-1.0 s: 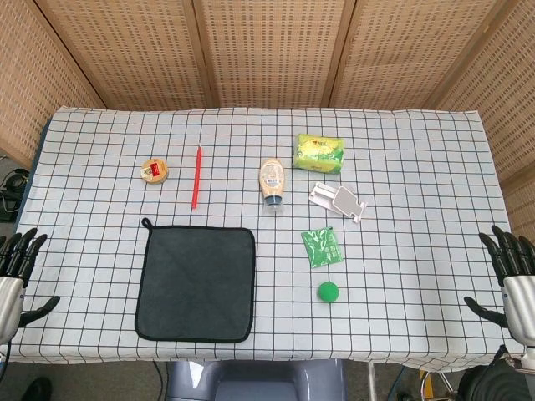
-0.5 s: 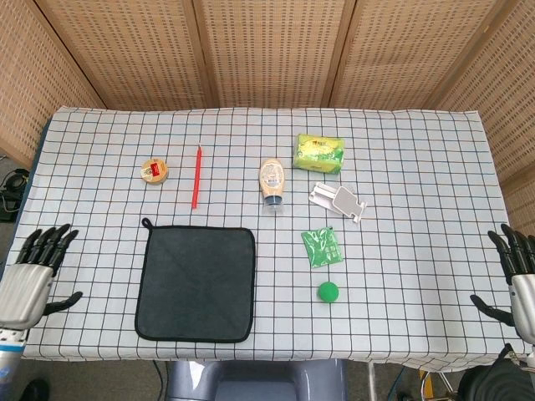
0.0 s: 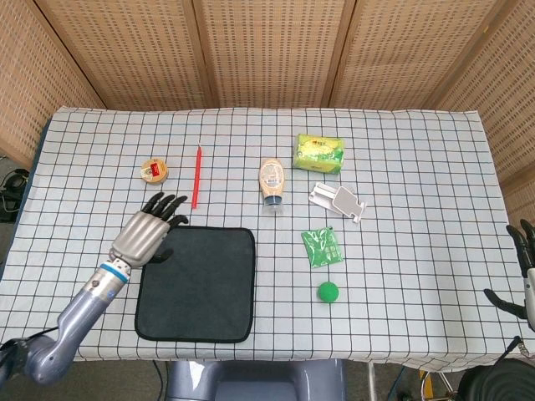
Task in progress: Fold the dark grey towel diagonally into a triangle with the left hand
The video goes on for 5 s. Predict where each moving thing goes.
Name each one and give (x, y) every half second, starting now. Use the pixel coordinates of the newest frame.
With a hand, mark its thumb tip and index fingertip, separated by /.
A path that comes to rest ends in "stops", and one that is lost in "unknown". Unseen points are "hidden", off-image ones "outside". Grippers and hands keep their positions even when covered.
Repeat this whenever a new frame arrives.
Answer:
dark grey and yellow towel: (196, 284) (196, 284) (196, 284) (196, 284) (196, 284) (196, 284) (196, 284) (193, 287) (188, 292) (185, 293) (181, 294)
left robot hand: (171, 251)/(187, 221) (218, 243)/(234, 219) (236, 242)/(249, 223) (241, 239)/(249, 227) (247, 236)/(249, 231) (246, 238)/(247, 235) (239, 246)/(243, 241) (214, 273)/(221, 267) (182, 309)/(188, 303) (165, 319)/(171, 315) (150, 327)/(156, 322)

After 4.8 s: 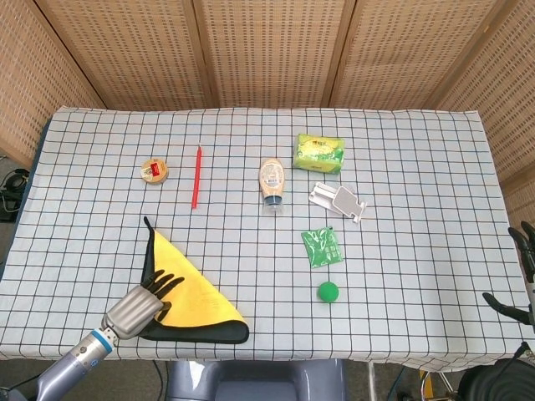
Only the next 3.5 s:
left robot hand: (153, 326)/(159, 321) (145, 329)/(151, 324) (141, 331)/(147, 326) (137, 332)/(142, 327) (135, 333)/(139, 329) (134, 334)/(138, 329) (127, 342)/(154, 305) (108, 317)/(122, 261)

